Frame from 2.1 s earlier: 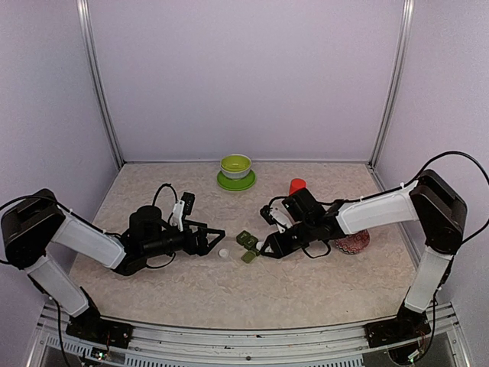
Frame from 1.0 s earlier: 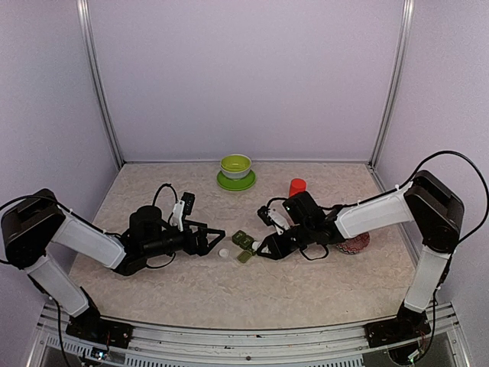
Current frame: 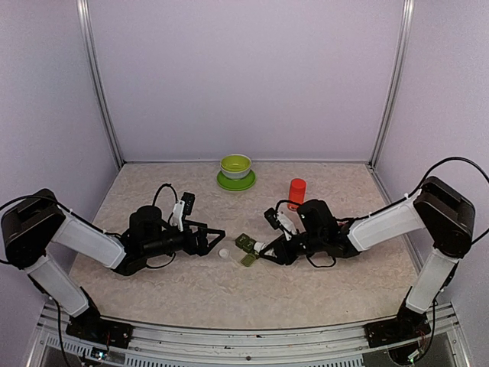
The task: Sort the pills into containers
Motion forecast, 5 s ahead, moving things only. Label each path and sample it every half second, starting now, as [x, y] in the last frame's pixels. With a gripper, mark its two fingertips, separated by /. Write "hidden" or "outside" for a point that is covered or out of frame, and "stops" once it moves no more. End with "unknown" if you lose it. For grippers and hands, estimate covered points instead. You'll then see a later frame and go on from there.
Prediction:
small white pill bottle: [263, 248] [265, 251] [269, 248] [277, 245] [286, 239] [289, 238] [289, 240] [288, 241] [288, 243] [284, 246] [273, 254]
robot's left gripper: [206, 226]/[224, 233] [208, 227]/[224, 234] [211, 229]/[226, 237] [231, 229]/[240, 240] [263, 221]/[270, 233] [270, 234]/[277, 244] [277, 236]/[282, 242] [278, 238]/[282, 243] [278, 239]/[281, 242] [276, 242]/[278, 245] [261, 250]/[265, 254]
robot's right gripper: [261, 254]/[267, 249] [264, 257]/[268, 252] [266, 254]/[270, 249] [274, 252]/[277, 245] [283, 247]/[286, 237] [284, 246]/[287, 235] [283, 249]/[285, 238] [282, 250]/[284, 240] [282, 251]/[284, 241] [277, 258]/[283, 235] [292, 245]/[304, 221]

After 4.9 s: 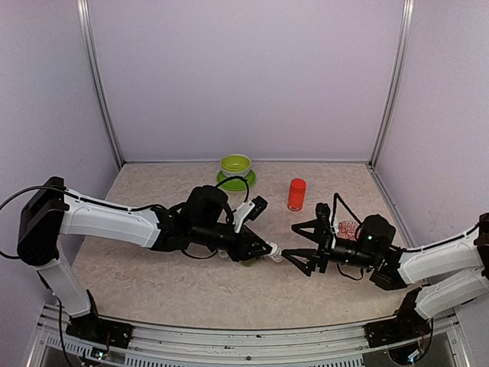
small white pill bottle: [274, 252] [272, 260] [269, 268] [267, 275] stops
white bottle cap: [224, 253] hidden hidden hidden hidden hidden hidden [218, 251] [218, 250] [222, 252] [231, 260]
robot's left gripper: [266, 247]/[270, 250] [265, 254]/[269, 259] [262, 273]/[266, 278] [258, 271]/[269, 285] [237, 238]/[254, 251] [215, 244]/[229, 253] [216, 244]/[228, 250] [211, 242]/[219, 245] [214, 246]/[218, 248] [220, 249]/[220, 249] [230, 255]/[230, 256]
robot's right gripper: [283, 253]/[292, 228] [310, 233]/[328, 213] [309, 239]/[328, 220] [310, 239]/[329, 220] [309, 241]/[328, 222] [307, 243]/[326, 224] [307, 243]/[326, 224] [305, 246]/[324, 226] [304, 247]/[323, 227] [300, 249]/[316, 227] [279, 255]/[290, 220]

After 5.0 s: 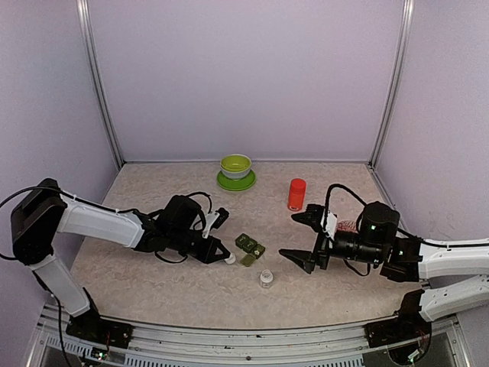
white bottle cap: [230, 259] [242, 269] [247, 274] [248, 274] hidden hidden [197, 277] [193, 303] stops
robot's left gripper: [228, 255]/[228, 255] [244, 269]/[244, 269] [247, 269]/[247, 269] [248, 271]/[248, 271] [244, 262]/[250, 263] [200, 215]/[212, 216] [172, 216]/[192, 215] [149, 214]/[172, 209] [151, 221]/[178, 218] [171, 239]/[200, 245] [179, 267]/[204, 276]
robot's right gripper: [280, 252]/[292, 219] [260, 278]/[259, 245] [254, 287]/[249, 267] [251, 278]/[249, 271] [248, 278]/[247, 274] [221, 280]/[220, 274] [199, 280]/[200, 275] [202, 291]/[204, 287] [214, 295]/[217, 284] [231, 270]/[237, 251] [258, 245]/[277, 214]

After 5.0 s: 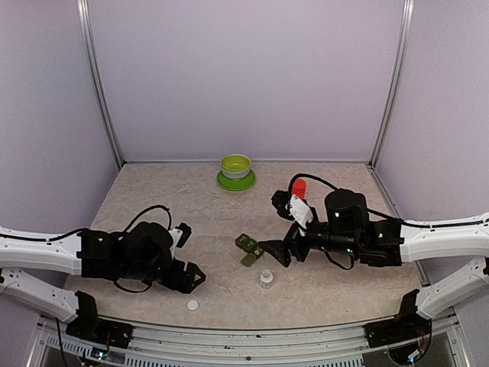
robot's left gripper: [180, 269]/[204, 278] [184, 291]/[205, 301] [186, 300]/[202, 308] [190, 303]/[201, 308] [192, 304]/[199, 308] [201, 282]/[208, 285] [209, 251]/[220, 256] [217, 235]/[240, 246] [255, 254]/[274, 270] [259, 264]/[275, 279] [261, 269]/[272, 280]
robot's right gripper: [260, 243]/[279, 213] [264, 237]/[285, 209] [264, 239]/[286, 212] [265, 241]/[286, 214] [266, 243]/[287, 215] [266, 243]/[288, 216] [271, 245]/[293, 219] [278, 246]/[301, 223] [303, 227]/[331, 213] [305, 230]/[333, 217] [305, 234]/[333, 221]

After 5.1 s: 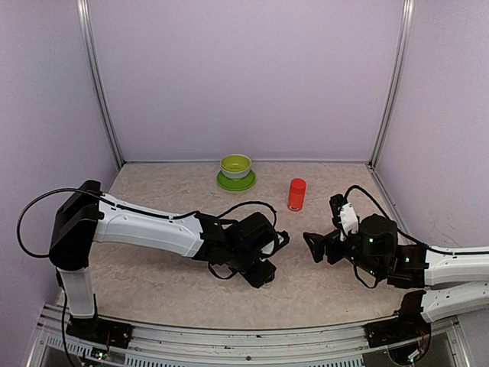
small white pill bottle: [266, 278] [266, 278] [270, 273] [273, 265] [277, 261] [277, 262] [279, 262] [279, 262] [279, 262] [279, 263] [283, 257]
robot's left gripper: [261, 270]/[272, 280] [267, 273]/[273, 279] [267, 270]/[274, 277] [268, 259]/[274, 265] [269, 252]/[275, 259] [271, 257]/[276, 264] [271, 256]/[276, 262] [271, 254]/[276, 261] [271, 256]/[276, 263] [271, 256]/[276, 264] [233, 226]/[249, 238]
robot's right gripper: [305, 234]/[333, 221] [306, 235]/[334, 222] [302, 243]/[328, 227] [290, 263]/[306, 239] [287, 281]/[293, 246] [274, 277]/[275, 247] [276, 276]/[276, 248] [277, 276]/[276, 253] [275, 274]/[275, 258] [275, 272]/[274, 260] [280, 267]/[279, 254]

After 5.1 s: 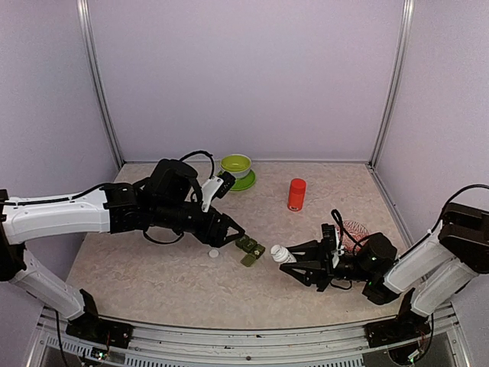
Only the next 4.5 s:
small white pill bottle: [283, 256] [294, 252] [301, 252] [302, 254] [301, 254] [297, 255] [292, 256] [285, 254] [277, 250] [275, 249]
white bottle cap: [214, 253] hidden hidden hidden hidden hidden hidden hidden [264, 242] [264, 243]
robot's left gripper: [227, 224]/[244, 235] [208, 243]/[227, 252] [208, 249]/[223, 257] [209, 249]/[221, 255] [210, 252]/[220, 257] [212, 252]/[219, 256] [226, 241]/[232, 245] [248, 237]/[253, 240] [259, 238]/[262, 240] [261, 239]/[264, 241]
robot's right gripper: [281, 266]/[281, 253] [293, 262]/[294, 249] [300, 262]/[301, 249] [299, 263]/[300, 251] [298, 264]/[299, 251] [298, 264]/[299, 252] [291, 267]/[292, 255] [281, 257]/[284, 245] [271, 260]/[274, 247] [270, 259]/[274, 246]

